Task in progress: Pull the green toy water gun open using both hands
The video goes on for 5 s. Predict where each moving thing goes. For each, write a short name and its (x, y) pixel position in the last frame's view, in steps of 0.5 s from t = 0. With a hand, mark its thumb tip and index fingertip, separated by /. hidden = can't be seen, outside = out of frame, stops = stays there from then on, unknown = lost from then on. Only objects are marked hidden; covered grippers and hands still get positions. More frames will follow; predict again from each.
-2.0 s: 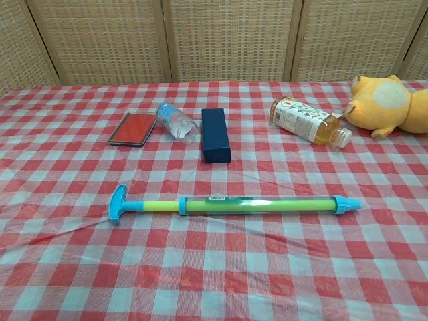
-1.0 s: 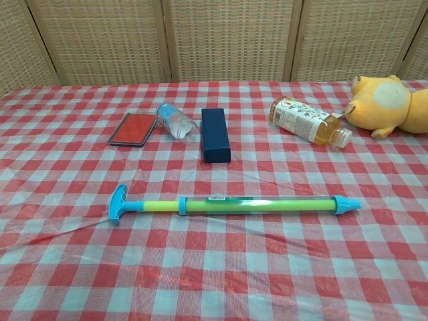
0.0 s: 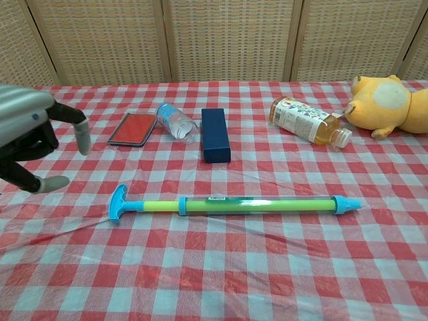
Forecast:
green and blue toy water gun: (235, 205) (235, 205) (235, 205) (235, 205) (237, 206) (242, 209) (239, 206) (238, 210) (256, 201) (244, 165) (235, 138)
left robot hand: (68, 181)/(86, 153) (130, 197)/(146, 174) (162, 205)/(174, 186) (160, 208)/(167, 194) (148, 205)/(154, 196) (148, 212)/(154, 205) (142, 217)/(151, 204) (140, 217)/(147, 203) (143, 188)/(149, 174) (125, 156)/(131, 143) (117, 140)/(123, 126)

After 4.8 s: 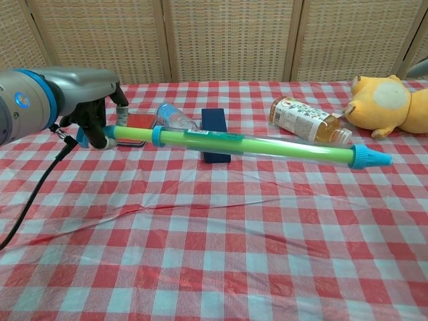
green and blue toy water gun: (234, 144) (235, 130) (238, 130) (245, 134) (248, 140) (248, 141) (250, 142) (254, 138) (261, 134) (269, 130) (276, 131)
left robot hand: (116, 142)/(121, 128) (120, 136)/(126, 122) (120, 140)/(125, 126) (125, 143)/(130, 129) (126, 144)/(131, 130) (125, 142)/(129, 128) (109, 146)/(114, 131) (98, 147)/(103, 132) (89, 147)/(94, 133) (81, 146)/(86, 132) (77, 148)/(82, 133)
right robot hand: (427, 157)/(408, 76) (356, 175)/(322, 98) (347, 175)/(318, 100) (348, 172)/(329, 117) (347, 165)/(343, 133) (347, 165)/(347, 137) (366, 163)/(366, 137) (387, 155)/(388, 130) (409, 148)/(411, 123) (425, 145)/(427, 120) outside

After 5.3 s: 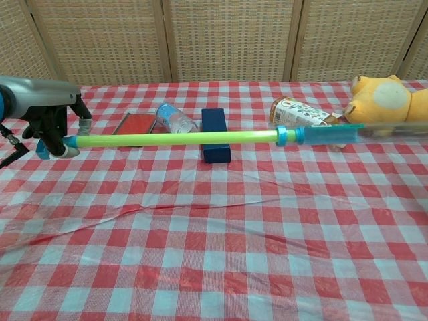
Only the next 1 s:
green and blue toy water gun: (279, 136) (261, 196) (261, 196)
left robot hand: (78, 153)/(83, 138) (73, 175)/(105, 128) (47, 159)/(80, 80)

